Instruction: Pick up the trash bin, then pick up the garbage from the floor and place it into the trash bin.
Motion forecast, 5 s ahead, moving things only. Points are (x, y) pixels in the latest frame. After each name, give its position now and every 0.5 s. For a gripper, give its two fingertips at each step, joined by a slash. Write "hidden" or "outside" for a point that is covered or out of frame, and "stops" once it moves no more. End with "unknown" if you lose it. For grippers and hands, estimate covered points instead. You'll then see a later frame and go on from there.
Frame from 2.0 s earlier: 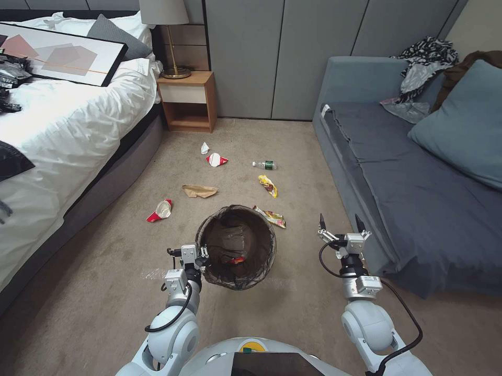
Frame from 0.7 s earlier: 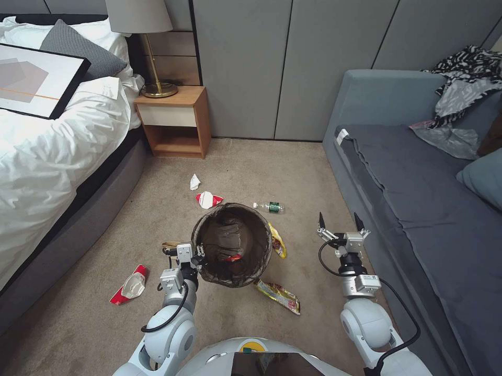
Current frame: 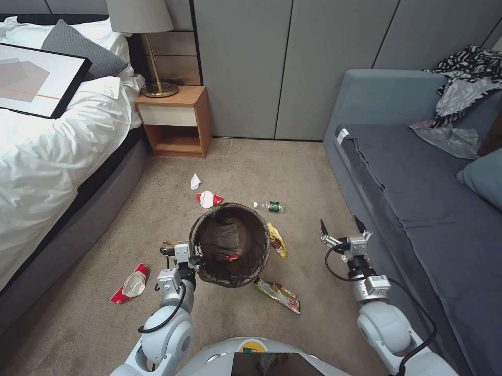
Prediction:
robot's right gripper: (355, 215)/(322, 215) (350, 219)/(320, 226) (325, 231)/(302, 245) (302, 248)/(284, 266) (288, 259)/(274, 279) (287, 266)/(272, 287) (286, 273)/(271, 292) (283, 278)/(269, 297) (283, 280)/(269, 299) (282, 282)/(269, 298) (276, 287)/(271, 293)

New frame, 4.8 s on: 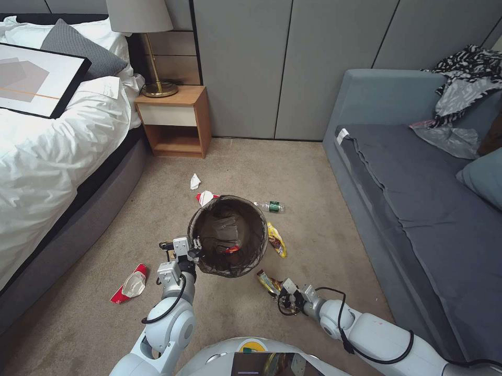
round trash bin with dark liner: (228, 236) (228, 236) (230, 237) (232, 244) (235, 249) (235, 250) (236, 249) (236, 247) stops
long brown and silver snack wrapper: (278, 291) (278, 291) (285, 277) (302, 211) (298, 172) (268, 198) (240, 225) (231, 245) (233, 242) (237, 259) (238, 259)
robot's left gripper: (198, 229)/(199, 229) (198, 228)/(199, 228) (199, 229)/(200, 229) (202, 236)/(202, 236) (204, 240)/(205, 240) (205, 241)/(206, 241) (207, 240)/(207, 240) stops
robot's right gripper: (278, 284)/(270, 294) (274, 290)/(274, 290) (276, 279)/(276, 279) (305, 205)/(305, 205) (303, 153)/(303, 153) (263, 175)/(263, 175) (238, 220)/(238, 220) (229, 239)/(229, 239) (235, 237)/(230, 242) (244, 230)/(226, 247) (252, 217)/(228, 240)

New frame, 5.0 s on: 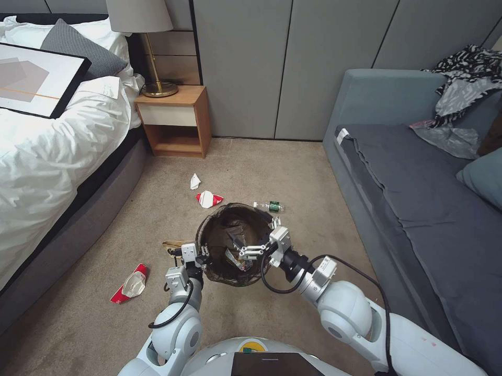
round trash bin with dark liner: (236, 244) (234, 245) (231, 244) (229, 243) (226, 242) (226, 242) (227, 241) (227, 241) (226, 241) stops
long brown and silver snack wrapper: (238, 259) (236, 260) (234, 259) (231, 258) (229, 257) stops
yellow snack wrapper: (275, 240) (275, 240) (275, 240) (275, 240) (275, 240) (276, 249) (279, 269) (279, 275) stops
robot's left gripper: (206, 237)/(207, 236) (205, 237)/(205, 237) (198, 236)/(199, 235) (195, 234)/(196, 234) (196, 235)/(196, 234) (196, 234)/(197, 234) (197, 235)/(197, 234) (197, 234)/(197, 234) (195, 235)/(196, 234) stops
robot's right gripper: (252, 217)/(228, 240) (290, 179)/(259, 194) (343, 181)/(309, 186) (334, 206)/(302, 211) (329, 215)/(299, 220) (329, 213)/(298, 218) (328, 212)/(297, 217) (328, 210)/(298, 215) (328, 210)/(300, 216) (318, 221)/(294, 228) (297, 230)/(277, 238)

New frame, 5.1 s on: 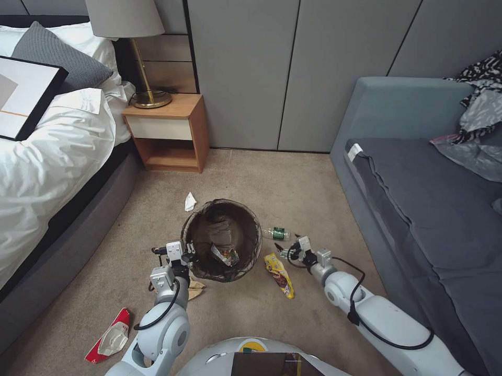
round trash bin with dark liner: (222, 240) (222, 239) (223, 238) (223, 238) (222, 238) (222, 237) (223, 237) (225, 239) (230, 245) (231, 251) (233, 256)
long brown and silver snack wrapper: (225, 255) (226, 255) (226, 254) (226, 253) (225, 252) (226, 252) (227, 252) (229, 254) (232, 260) (234, 266) (234, 271)
yellow snack wrapper: (279, 275) (279, 275) (279, 275) (279, 275) (279, 275) (279, 275) (280, 275) (288, 252) (306, 204) (291, 194) (268, 195)
robot's left gripper: (191, 233)/(192, 233) (192, 233)/(193, 232) (192, 232)/(193, 232) (192, 232)/(193, 232) (192, 232)/(193, 232) (192, 231)/(193, 231) (193, 231)/(193, 231) (196, 232)/(196, 232) (200, 237)/(200, 237) (201, 245)/(201, 245) (202, 247)/(202, 247)
robot's right gripper: (295, 234)/(275, 242) (289, 248)/(271, 259) (288, 258)/(270, 269) (285, 262)/(267, 273) (282, 264)/(265, 275) (277, 266)/(270, 271) (274, 266)/(274, 266) (284, 240)/(284, 240) (306, 194)/(306, 194) (313, 147)/(313, 147) (284, 143)/(284, 143)

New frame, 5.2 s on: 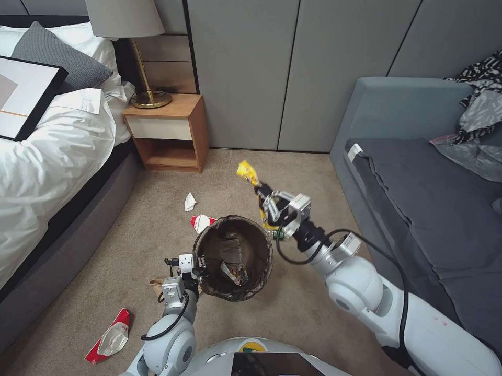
round trash bin with dark liner: (233, 258) (234, 256) (235, 253) (234, 252) (234, 251) (234, 251) (232, 251) (232, 249) stops
yellow snack wrapper: (259, 195) (239, 235) (232, 249) (233, 249) (231, 251) (229, 252) (228, 252) (227, 251) stops
robot's right gripper: (266, 166)/(266, 166) (234, 225)/(234, 226) (227, 241)/(227, 241) (231, 240)/(226, 244) (237, 235)/(221, 251) (243, 229)/(220, 251) (266, 188)/(237, 205) (331, 170)/(297, 176) (339, 196)/(307, 201) (332, 213)/(301, 217) (332, 214)/(302, 217)

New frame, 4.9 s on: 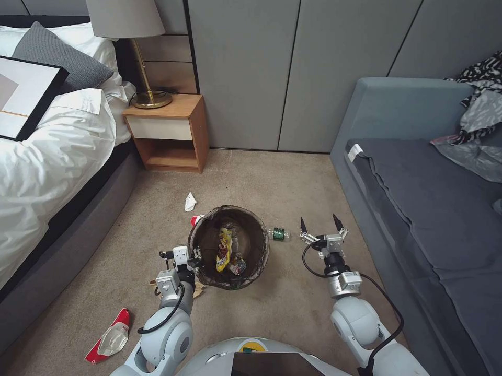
robot's right gripper: (332, 214)/(302, 217) (330, 214)/(300, 217) (330, 213)/(300, 216) (330, 213)/(300, 215) (333, 205)/(302, 209) (334, 202)/(306, 209) (326, 197)/(306, 212) (301, 207)/(289, 227) (286, 232)/(280, 255) (285, 244)/(281, 268) (288, 254)/(284, 278)

